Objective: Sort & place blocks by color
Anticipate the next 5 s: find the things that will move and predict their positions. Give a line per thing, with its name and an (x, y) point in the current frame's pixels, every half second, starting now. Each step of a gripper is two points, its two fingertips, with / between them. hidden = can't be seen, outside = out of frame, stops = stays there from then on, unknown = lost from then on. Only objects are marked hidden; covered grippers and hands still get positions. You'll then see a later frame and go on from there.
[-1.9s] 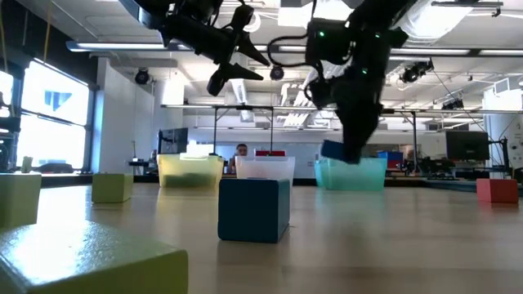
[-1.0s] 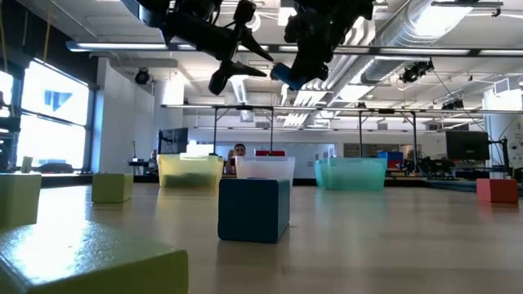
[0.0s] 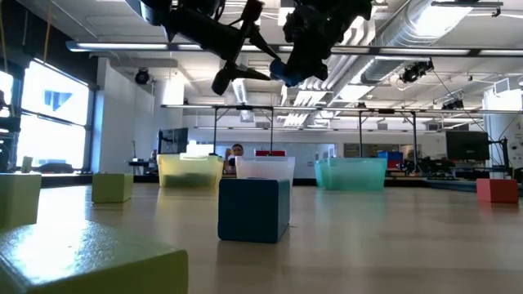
blue block: (285, 73) (281, 70) (281, 69) (276, 78) (244, 113) (203, 133) (199, 152) hidden hidden hidden hidden
robot's left gripper: (271, 78)/(281, 61) (275, 77)/(285, 59) (278, 73)/(285, 60) (278, 74)/(283, 65) (241, 111)/(249, 107) (199, 129)/(207, 129) (194, 150)/(205, 150) (196, 145)/(212, 142) (223, 124)/(237, 117) (212, 126)/(227, 120) (212, 119)/(229, 111)
robot's right gripper: (284, 77)/(287, 82) (280, 73)/(283, 79) (279, 74)/(283, 80) (278, 73)/(284, 83) (279, 75)/(287, 87) (280, 75)/(287, 87) (281, 77)/(289, 87) (286, 80)/(293, 90) (294, 83)/(300, 94) (297, 83)/(308, 96) (299, 91)/(312, 100)

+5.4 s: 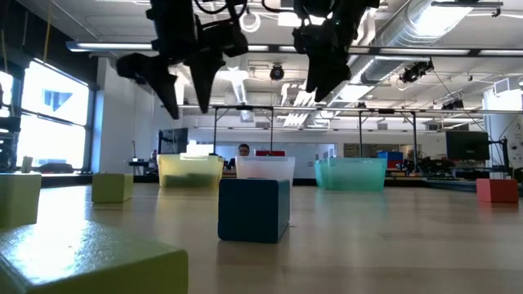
green block: (112, 188) (112, 188) (112, 188) (112, 188) (117, 187) (149, 175) (213, 124) (247, 86) (262, 68) (272, 59) (282, 52)
robot's left gripper: (182, 118)/(207, 114) (136, 119)/(167, 121) (111, 144)/(148, 151) (106, 175)/(143, 184) (116, 189)/(141, 197) (142, 184)/(152, 188) (208, 137)/(215, 135) (250, 89)/(254, 82) (261, 82)/(263, 76) (273, 73)/(275, 68) (283, 65)/(284, 60)
robot's right gripper: (308, 93)/(316, 101) (312, 94)/(315, 101) (313, 94)/(315, 101) (313, 94)/(315, 101) (313, 94)/(315, 101) (308, 90)/(312, 99) (297, 71)/(300, 87) (296, 57)/(293, 75) (274, 28)/(268, 49) (274, 26)/(270, 50) (283, 35)/(280, 58)

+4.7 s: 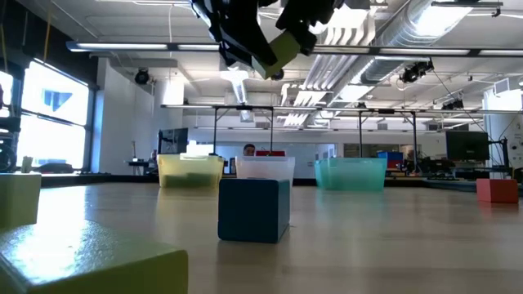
green block: (276, 55) (284, 51) (284, 53) (288, 58) (305, 80) (324, 102) (342, 113) (337, 149) hidden hidden hidden
robot's left gripper: (274, 73)/(275, 67) (283, 65)/(284, 59) (283, 67)/(284, 59) (279, 73)/(283, 63) (273, 80)/(277, 64) (267, 86)/(271, 73) (259, 92)/(267, 84) (256, 95)/(266, 87) (254, 97)/(265, 90) stops
robot's right gripper: (278, 29)/(274, 53) (284, 37)/(282, 56) (286, 39)/(285, 51) (286, 42)/(285, 54) (300, 76)/(303, 82) (320, 102)/(325, 102) (337, 113)/(343, 112) (331, 148)/(336, 149) (328, 157)/(335, 157) (346, 158)/(357, 160) (358, 139)/(368, 140)

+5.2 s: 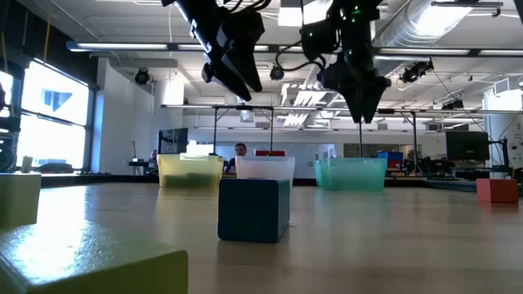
red block: (497, 191) (497, 191) (497, 191) (497, 191) (497, 191) (497, 191) (496, 191) (440, 162) (371, 126) (301, 90) (279, 120)
robot's left gripper: (250, 100)/(260, 92) (249, 101)/(258, 93) (250, 100)/(258, 92) (250, 100)/(259, 92) (250, 100)/(259, 92) (250, 100)/(259, 92) (251, 100)/(259, 92) (250, 100)/(261, 91) (248, 101)/(262, 90) (240, 103)/(253, 91) (222, 107)/(235, 97)
robot's right gripper: (358, 124)/(368, 124) (382, 92)/(394, 91) (408, 99)/(420, 94) (452, 116)/(468, 112) (470, 144)/(492, 141) (478, 174)/(504, 173) (484, 194)/(508, 195) (419, 170)/(429, 174) (324, 106)/(330, 113) (290, 72)/(294, 78) (270, 118)/(275, 123)

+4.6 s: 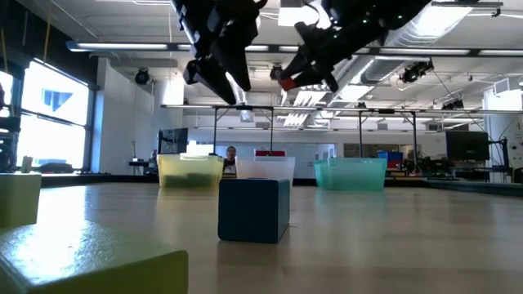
red block: (288, 82) (277, 129) hidden hidden hidden hidden hidden hidden hidden hidden hidden
robot's left gripper: (237, 103)/(250, 92) (220, 107)/(233, 97) (218, 108)/(230, 98) (216, 105)/(227, 94) (213, 101)/(219, 90) (209, 95)/(211, 81) (199, 88)/(200, 69) (147, 51)/(130, 6) (103, 27)/outside (88, 95)/(53, 49) (86, 154)/(54, 139)
robot's right gripper: (282, 78)/(287, 83) (271, 128)/(275, 132) (274, 150)/(279, 153) (270, 147)/(282, 155) (274, 133)/(285, 142) (271, 117)/(284, 127) (280, 119)/(292, 129) (293, 120)/(303, 129) stops

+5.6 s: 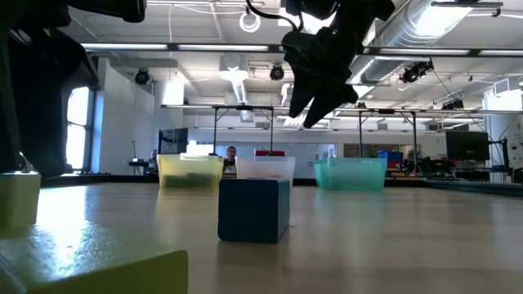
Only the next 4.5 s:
green block: (18, 200) (18, 200) (18, 200) (25, 195) (85, 173) (157, 159) (229, 145) (290, 125) (304, 79) (310, 38)
robot's left gripper: (99, 171)/(80, 168) (82, 197)/(57, 202) (65, 210)/(49, 214) (50, 210)/(36, 211) (145, 181)/(148, 177) (230, 173)/(239, 167) (275, 164)/(281, 156) (291, 138)/(293, 127) (310, 85)/(310, 72) (319, 44)/(317, 32)
robot's right gripper: (291, 118)/(305, 127) (292, 118)/(305, 127) (292, 118)/(305, 127) (293, 118)/(304, 127) (286, 91)/(294, 98) (300, 85)/(304, 87) (307, 85)/(312, 86) (315, 53)/(324, 59) (322, 23)/(329, 33) (320, 10)/(326, 21)

